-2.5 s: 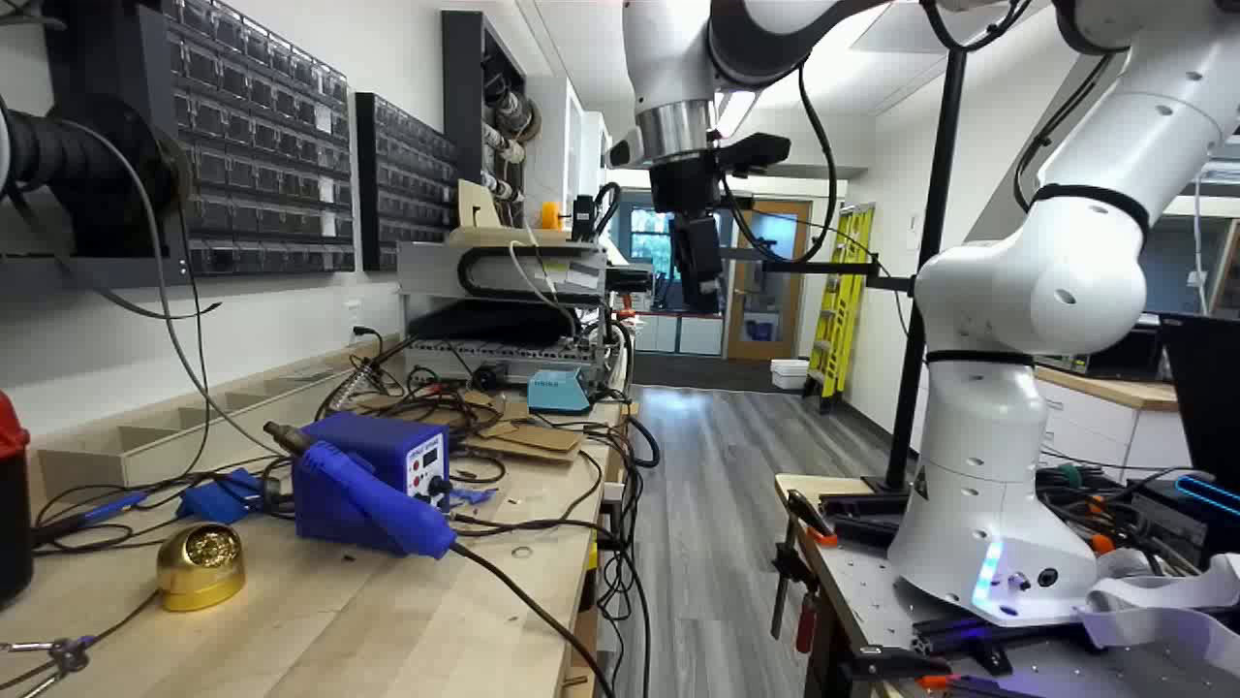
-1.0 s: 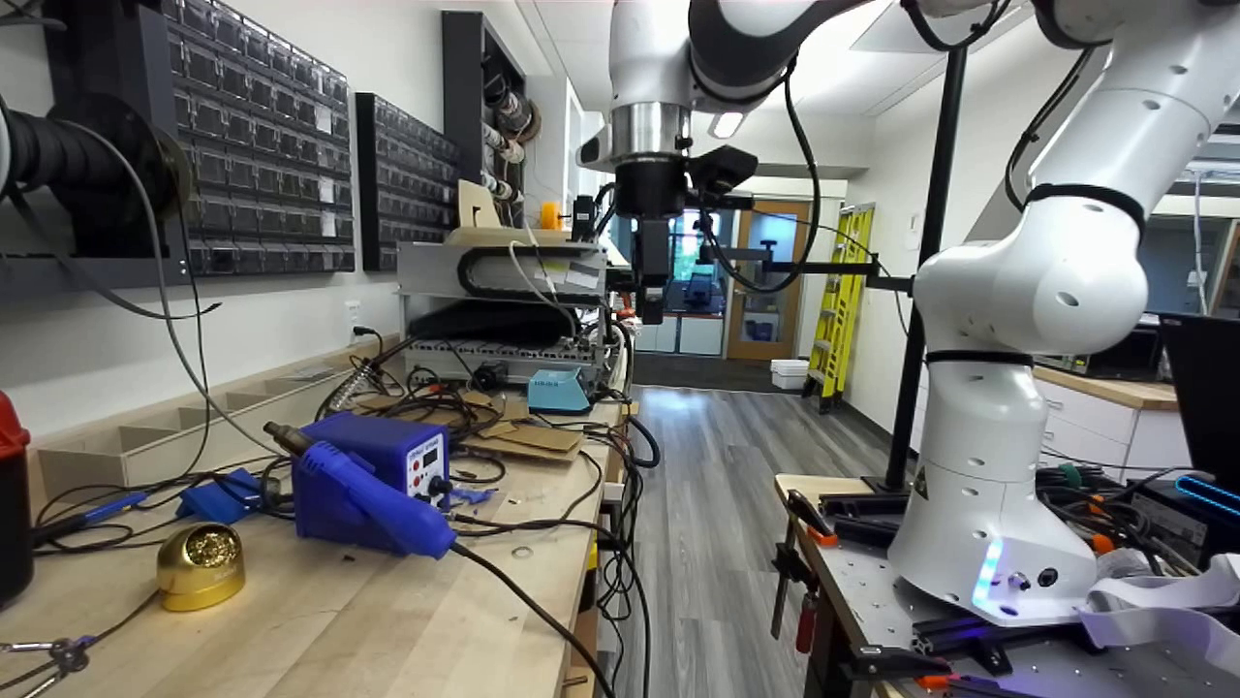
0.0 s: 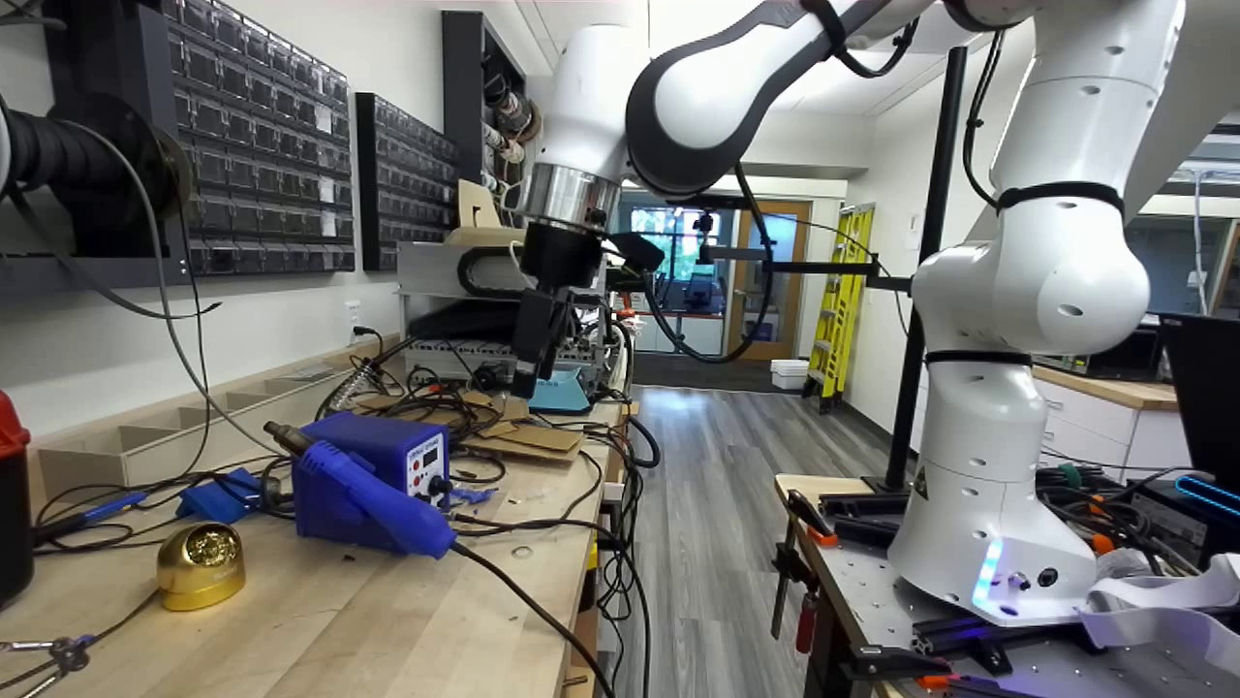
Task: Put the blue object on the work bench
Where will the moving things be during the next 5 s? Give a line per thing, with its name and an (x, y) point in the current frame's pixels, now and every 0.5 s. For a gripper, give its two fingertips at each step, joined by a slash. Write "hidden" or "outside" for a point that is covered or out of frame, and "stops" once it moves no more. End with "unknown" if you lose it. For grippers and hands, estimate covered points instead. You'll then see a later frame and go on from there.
gripper: (539, 376)/(522, 394) (528, 382)/(508, 400) (526, 384)/(505, 402) (503, 391)/(472, 413) (466, 401)/(425, 422) (427, 425)/(379, 450) (401, 450)/(347, 478) (389, 465)/(331, 494) (393, 471)/(334, 500) (393, 475)/(332, 505) (403, 494)/(341, 525)

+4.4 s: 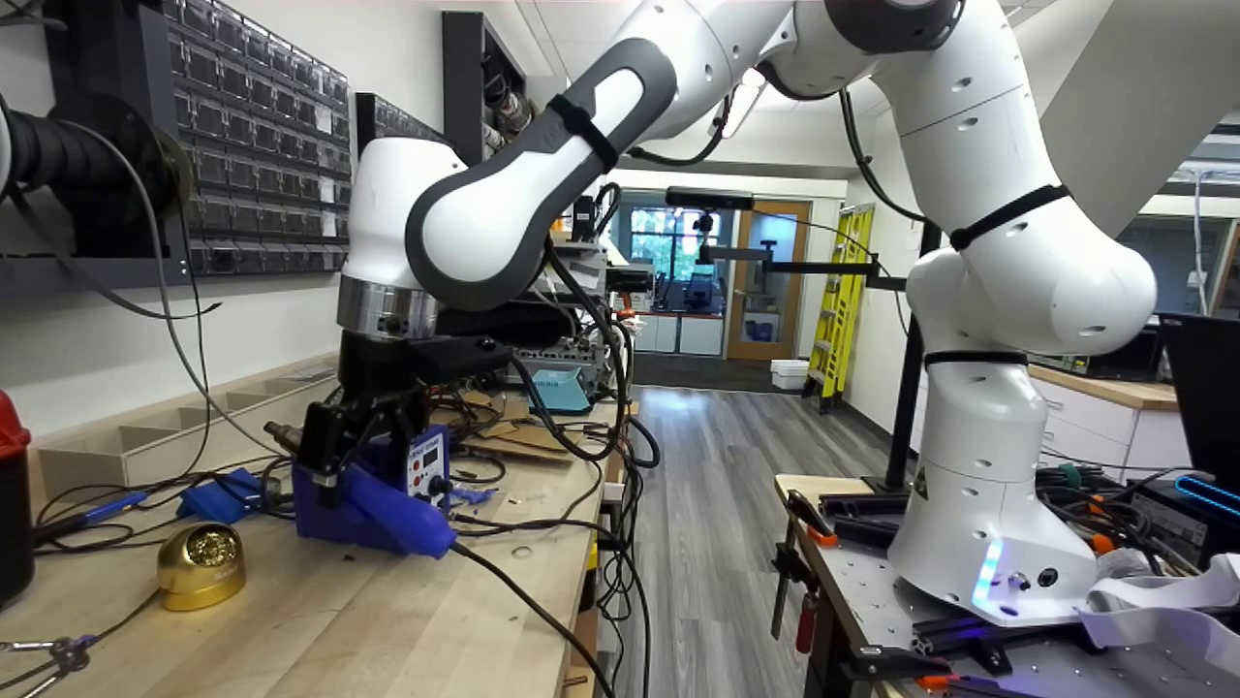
blue hot air gun: (374, 496) (374, 496) (374, 496) (370, 499) (355, 482) (331, 447) (307, 441) (323, 507) (351, 572) (375, 625) (370, 666)
gripper: (393, 474)/(332, 503) (399, 489)/(336, 519) (412, 504)/(357, 534) (395, 517)/(367, 532) (390, 515)/(363, 529) (362, 466)/(334, 475) (339, 450)/(309, 458) (355, 523)/(330, 540) (394, 575)/(374, 597) (423, 622)/(408, 648) (433, 604)/(403, 654)

